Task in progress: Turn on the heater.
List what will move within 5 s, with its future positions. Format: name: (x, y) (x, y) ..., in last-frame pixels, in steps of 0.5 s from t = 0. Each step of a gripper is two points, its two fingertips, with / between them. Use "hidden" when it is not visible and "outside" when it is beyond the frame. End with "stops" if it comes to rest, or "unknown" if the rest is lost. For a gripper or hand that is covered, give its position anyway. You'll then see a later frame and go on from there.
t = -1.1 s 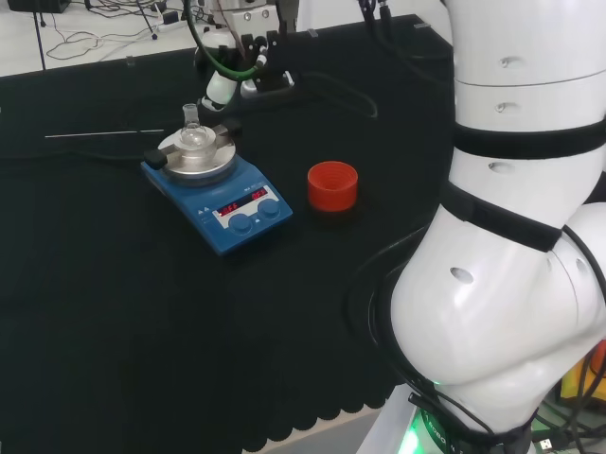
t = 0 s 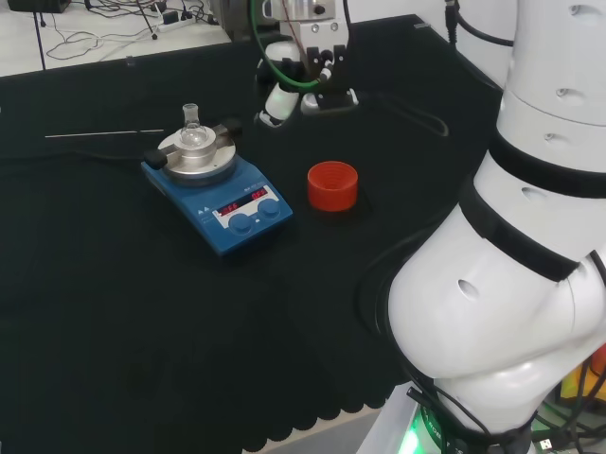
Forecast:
robot gripper: (259, 94)/(305, 108) (273, 108)/(317, 124) (272, 127)/(317, 138) (268, 147)/(315, 153) (263, 166)/(312, 167) (259, 181)/(309, 177) (255, 193)/(305, 184) (248, 199)/(299, 189) (243, 204)/(293, 193) (241, 207)/(290, 196) (242, 211)/(291, 200)

